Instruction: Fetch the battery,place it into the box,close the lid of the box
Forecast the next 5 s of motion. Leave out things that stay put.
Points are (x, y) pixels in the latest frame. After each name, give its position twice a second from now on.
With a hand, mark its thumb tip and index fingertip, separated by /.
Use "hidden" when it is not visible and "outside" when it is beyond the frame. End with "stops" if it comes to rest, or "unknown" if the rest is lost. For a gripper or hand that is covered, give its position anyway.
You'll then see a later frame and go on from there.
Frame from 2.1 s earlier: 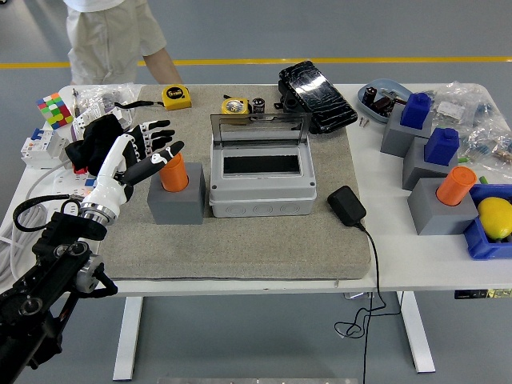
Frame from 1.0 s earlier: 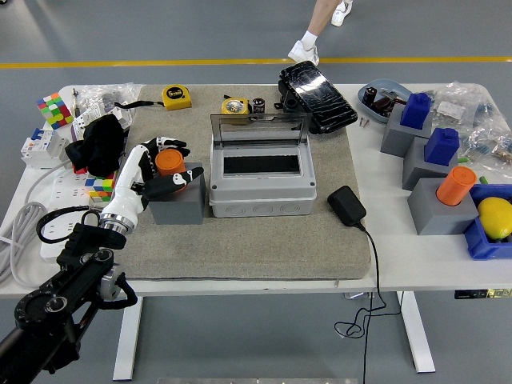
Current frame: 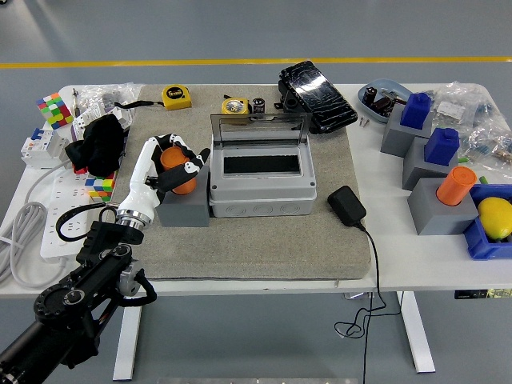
orange cylindrical battery: (178, 170) (221, 158) (251, 156) (248, 155) (249, 156) (255, 161) hidden (270, 174) hidden hidden hidden
tinted transparent box lid: (261, 129) (261, 129) (261, 129) (260, 127) (260, 126) (261, 128) (261, 128) (261, 128) (261, 128) (261, 130) (266, 141)
black and white robot hand: (209, 150)/(192, 155) (257, 158)/(241, 149) (289, 168)/(277, 146) (282, 169)/(275, 142) (281, 172)/(279, 142) (290, 175)/(292, 144) (310, 172)/(308, 129) (317, 133)/(308, 95) (301, 122)/(289, 82) (304, 151)/(295, 110) (317, 174)/(306, 129)

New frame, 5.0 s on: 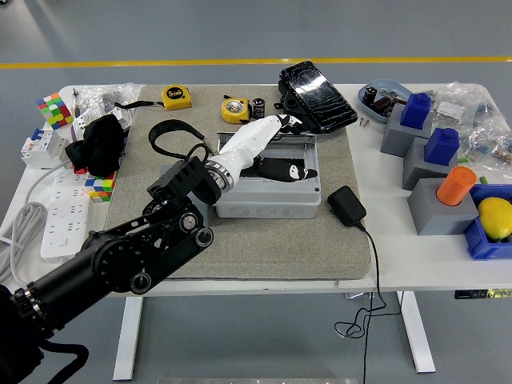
tinted transparent box lid: (266, 141) (266, 159) stops
black and white robot hand: (317, 174)/(306, 129) (308, 190)/(298, 148) (294, 164)/(282, 122) (194, 90)/(182, 75) (131, 78)/(124, 70) (118, 78)/(112, 73) (109, 84)/(105, 79) (109, 85)/(104, 81) (108, 82)/(103, 78) (106, 75)/(102, 71) (113, 83)/(108, 79)

